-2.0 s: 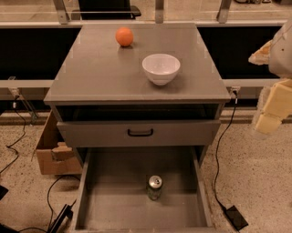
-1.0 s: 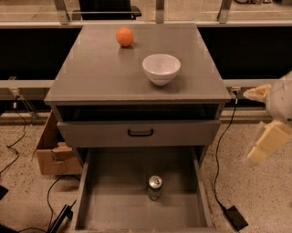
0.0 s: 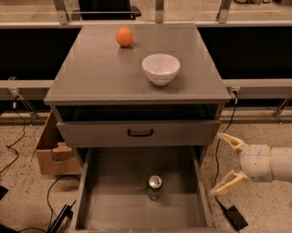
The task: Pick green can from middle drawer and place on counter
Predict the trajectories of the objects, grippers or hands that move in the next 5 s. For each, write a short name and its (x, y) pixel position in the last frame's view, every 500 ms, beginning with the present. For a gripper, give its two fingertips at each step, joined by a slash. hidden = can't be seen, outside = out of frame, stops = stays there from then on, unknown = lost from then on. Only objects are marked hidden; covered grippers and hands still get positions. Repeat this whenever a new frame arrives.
green can: (155, 187) (155, 187) (155, 187) (155, 187) (155, 187) (155, 188) (155, 190) (164, 184) (182, 162) (198, 133) (189, 84)
robot gripper: (219, 135)/(211, 193) (214, 137)/(207, 193) (196, 145)/(189, 196) (180, 154)/(172, 200) (168, 159)/(161, 202) (158, 168)/(153, 198) (152, 176)/(150, 194) (161, 169)/(159, 188) (178, 145)/(177, 165) (192, 112)/(192, 134) (183, 57)/(183, 79)

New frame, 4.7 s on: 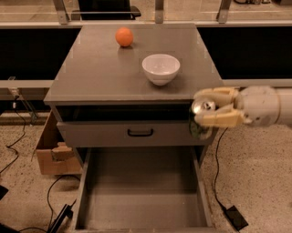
green can: (202, 118) (183, 66) (147, 36) (108, 29) (79, 46) (72, 58) (71, 64) (70, 66) stops
robot gripper: (195, 96)/(196, 119) (177, 38)/(177, 60) (138, 10)/(136, 21) (96, 5)/(92, 9) (67, 20)/(62, 28) (60, 38)/(55, 44) (60, 44)/(55, 50) (60, 46)/(54, 53) (58, 47)/(52, 54) (60, 46)/(49, 58) (65, 40)/(50, 56)

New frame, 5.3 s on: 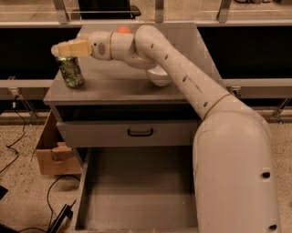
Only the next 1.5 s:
robot gripper: (68, 35)/(52, 51) (75, 10)/(63, 21) outside outside

